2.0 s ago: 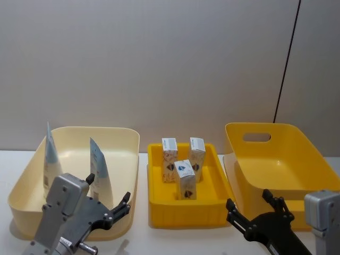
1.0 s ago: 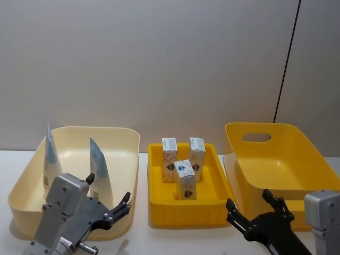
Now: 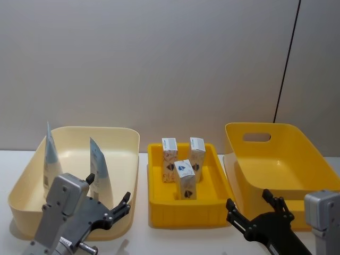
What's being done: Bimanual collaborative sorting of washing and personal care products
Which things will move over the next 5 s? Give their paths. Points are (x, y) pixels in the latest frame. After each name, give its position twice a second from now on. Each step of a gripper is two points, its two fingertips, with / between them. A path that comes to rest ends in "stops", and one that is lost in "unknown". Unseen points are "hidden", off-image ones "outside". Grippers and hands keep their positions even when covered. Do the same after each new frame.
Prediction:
blue and white facial cleanser tube: (100, 176) (100, 176) (100, 176) (100, 176) (101, 173) (106, 171) (106, 169) (103, 156) (107, 143) (125, 144) (144, 152)
left gripper: (92, 176)/(127, 194) (85, 175)/(121, 191) (76, 173)/(112, 186) (84, 167)/(117, 178) (90, 160)/(121, 172) (96, 163)/(117, 168) (99, 162)/(112, 164) (97, 150)/(107, 152) (101, 139)/(111, 142) (117, 139)/(128, 143) (136, 146)/(147, 150)

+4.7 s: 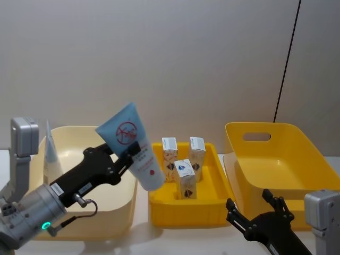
blue and white facial cleanser tube: (134, 147) (150, 155) (166, 163) (168, 164) (169, 165) (169, 165) (167, 164) (164, 166) (166, 167) (194, 163) (239, 142)
left gripper: (126, 141)/(137, 146) (142, 148)/(153, 154) (158, 156)/(169, 162) (160, 157)/(171, 163) (161, 158)/(172, 164) (161, 158)/(172, 164) (161, 158)/(172, 164) (162, 157)/(174, 165) (158, 153)/(178, 169) (159, 151)/(179, 172) (160, 151)/(179, 172)
right gripper: (229, 201)/(266, 191) (226, 203)/(261, 191) (223, 205)/(256, 191) (211, 208)/(242, 190) (196, 211)/(227, 186) (174, 208)/(206, 179) (158, 204)/(194, 180) (154, 201)/(184, 183) (157, 199)/(185, 184) (186, 190)/(214, 180) (224, 165)/(256, 160)

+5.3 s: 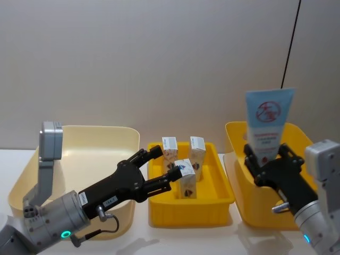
blue and white facial cleanser tube: (267, 127) (297, 121) (301, 127) (294, 134) (284, 162) (267, 170) stops
left gripper: (160, 151)/(179, 172) (160, 151)/(179, 172) (160, 151)/(179, 172) (160, 151)/(179, 172) (160, 151)/(179, 172) (160, 148)/(179, 170) (160, 148)/(179, 170) (156, 155)/(178, 175) (144, 166)/(170, 186) (130, 173)/(159, 193) (116, 175)/(147, 195)
right gripper: (248, 147)/(282, 147) (275, 139)/(309, 142) (281, 147)/(313, 151) (276, 154)/(307, 157) (267, 157)/(301, 153) (263, 157)/(301, 152) (266, 147)/(304, 143) (274, 132)/(313, 130) (254, 162)/(293, 157) (236, 190)/(273, 182) (230, 199)/(266, 189)

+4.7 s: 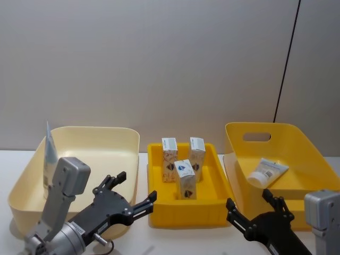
left gripper: (124, 175)/(154, 195) (111, 175)/(143, 195) (97, 176)/(132, 195) (92, 176)/(127, 194) stops
right gripper: (229, 201)/(266, 192) (230, 197)/(267, 188) (231, 193)/(267, 183) (221, 188)/(256, 177) (203, 182)/(237, 170) (185, 180)/(219, 166) (176, 181)/(211, 167) (172, 181)/(207, 169) (170, 179)/(205, 169) (173, 175)/(201, 168) (178, 172)/(197, 168)

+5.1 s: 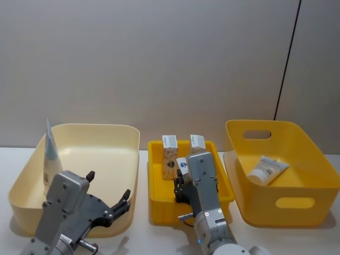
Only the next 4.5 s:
white soap box with blue logo: (187, 177) (202, 156) (217, 135) (277, 121) (296, 130) (305, 145) (303, 160) (293, 177) (284, 193) (287, 198)
right gripper: (179, 172)/(196, 168) (195, 152)/(214, 149) (211, 132)/(232, 129) (274, 114)/(297, 114) (293, 120)/(316, 120) (301, 133)/(324, 133) (296, 149)/(318, 149) (288, 161)/(316, 160) (282, 162)/(321, 161) (281, 159)/(321, 158)

